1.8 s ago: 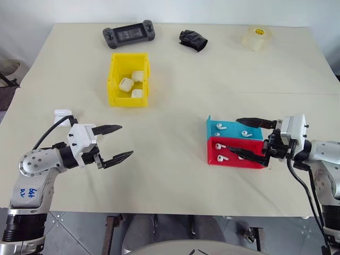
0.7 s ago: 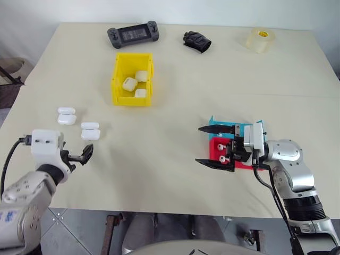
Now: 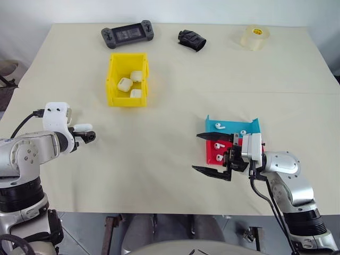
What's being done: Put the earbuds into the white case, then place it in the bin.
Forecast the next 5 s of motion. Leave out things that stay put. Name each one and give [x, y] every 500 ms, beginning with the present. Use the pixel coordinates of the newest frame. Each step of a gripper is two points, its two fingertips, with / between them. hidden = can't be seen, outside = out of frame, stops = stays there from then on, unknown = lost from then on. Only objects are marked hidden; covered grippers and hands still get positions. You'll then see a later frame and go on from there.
white earbud charging case: [84, 133] [84, 132] [84, 132] [100, 129] [130, 133] [167, 140] [198, 153] [203, 159] [194, 166] [192, 170] [192, 170]
white earbud: [245, 133] [245, 133] [245, 133] [245, 133] hidden [249, 135] [251, 136] [252, 137] [252, 137] [253, 137] hidden
red and blue tray: [235, 143] [235, 143] [235, 143] [235, 143] [237, 143] [240, 145] [241, 145] stops
yellow plastic bin: [127, 80] [128, 80] [128, 80] [128, 80] [129, 80] [133, 80] [135, 81] stops
left gripper: [69, 135]/[94, 136] [71, 136]/[97, 137] [75, 136]/[97, 137] [95, 131]/[111, 137] [126, 129]/[139, 146] [162, 132]/[174, 153] [194, 142]/[204, 170] [200, 146]/[209, 178] [195, 152]/[199, 184] [197, 157]/[196, 189] [198, 157]/[196, 189]
right gripper: [196, 135]/[192, 166] [194, 138]/[188, 168] [193, 139]/[187, 169] [196, 135]/[189, 164] [209, 128]/[200, 157] [248, 137]/[233, 163] [291, 155]/[274, 181] [280, 153]/[268, 181] [253, 149]/[247, 178] [247, 149]/[243, 174] [246, 152]/[244, 168]

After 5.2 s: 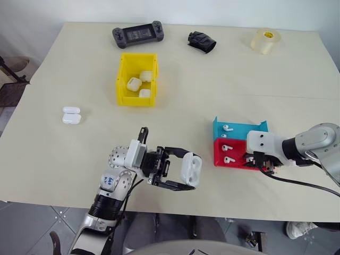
white earbud charging case: [191, 170] [191, 169] [191, 169] [191, 168] [192, 167] [192, 168] [193, 163] [196, 151] [199, 139] [196, 135] [194, 131]
white earbud: [250, 159] [251, 159] [251, 158] [251, 158] [250, 158] [249, 159] [246, 150] [239, 126] [228, 113] [215, 115] [206, 119]
left gripper: [198, 157]/[195, 188] [198, 156]/[195, 188] [198, 156]/[195, 188] [198, 155]/[195, 186] [199, 154]/[196, 186] [199, 154]/[197, 186] [199, 150]/[198, 182] [197, 139]/[200, 171] [198, 127]/[203, 160] [195, 124]/[201, 155] [193, 122]/[200, 152]
right gripper: [244, 155]/[243, 165] [246, 155]/[247, 164] [248, 153]/[251, 162] [246, 153]/[250, 162] [246, 153]/[250, 162] [246, 154]/[249, 162] [243, 145]/[244, 153] [239, 120]/[234, 128] [228, 108]/[220, 115] [216, 109]/[208, 118] [208, 112]/[200, 122]

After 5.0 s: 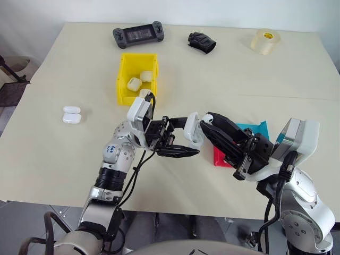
white earbud charging case: [194, 131] [196, 136] [197, 137] [199, 137] [202, 137] [201, 136] [197, 137] [195, 137] [193, 142] [193, 149] [192, 152]
white earbud: [206, 119] [205, 122] [207, 125] [208, 127] [211, 129] [210, 127] [205, 130] [202, 132] [199, 136] [198, 144] [196, 146]
left gripper: [193, 122]/[200, 152] [194, 126]/[200, 157] [196, 127]/[201, 157] [198, 127]/[203, 158] [201, 128]/[205, 157] [199, 126]/[204, 156] [196, 126]/[201, 157] [194, 126]/[199, 157] [191, 131]/[197, 161] [191, 138]/[198, 168] [190, 141]/[197, 171]
right gripper: [208, 112]/[200, 122] [206, 114]/[198, 124] [209, 118]/[201, 128] [210, 120]/[202, 131] [213, 122]/[205, 132] [213, 116]/[204, 130] [220, 103]/[202, 132] [258, 124]/[236, 152] [297, 141]/[275, 162] [274, 120]/[259, 144] [258, 111]/[252, 135]

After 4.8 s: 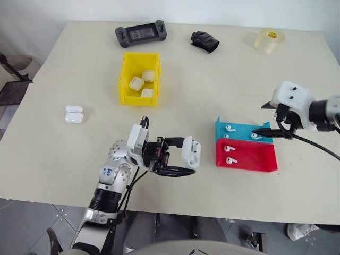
white earbud charging case: [191, 153] [192, 151] [193, 150] [193, 149] [193, 147] [193, 141] [197, 131] [201, 126] [199, 126] [194, 132] [193, 142]
white earbud: [196, 147] [197, 145] [198, 143] [198, 142] [198, 141] [197, 134] [201, 125] [206, 120] [205, 120] [199, 126] [199, 138]
white earbud: [256, 137] [255, 137] [255, 137] [255, 137] [253, 134] [248, 112] [235, 101] [216, 112] [203, 128] [199, 136] [199, 148]
left gripper: [190, 142]/[196, 172] [191, 140]/[198, 169] [191, 139]/[199, 168] [192, 138]/[200, 167] [191, 137]/[199, 166] [190, 131]/[200, 159] [193, 123]/[203, 150] [197, 119]/[207, 145] [196, 119]/[206, 145] [193, 123]/[198, 147] [194, 132]/[194, 155]
right gripper: [261, 107]/[252, 131] [253, 117]/[252, 140] [254, 125]/[255, 140] [251, 127]/[253, 141] [248, 129]/[250, 138] [245, 108]/[244, 116] [236, 94]/[232, 101] [219, 105]/[214, 111] [210, 122]/[205, 130] [230, 133]/[220, 146] [245, 143]/[233, 161]

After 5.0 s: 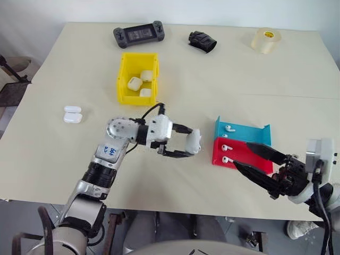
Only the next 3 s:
white earbud charging case: [193, 142] [199, 144] [197, 146] [172, 87] [158, 85] [144, 83] [139, 82]
left gripper: [194, 132]/[194, 155] [201, 133]/[198, 155] [199, 134]/[197, 156] [165, 81]/[179, 97] [153, 77]/[171, 89] [142, 72]/[164, 81] [141, 75]/[164, 85]
right gripper: [245, 143]/[233, 161] [201, 139]/[198, 141] [201, 145]/[198, 148] [231, 138]/[226, 144] [241, 130]/[228, 143] [250, 122]/[229, 142] [253, 120]/[229, 141]

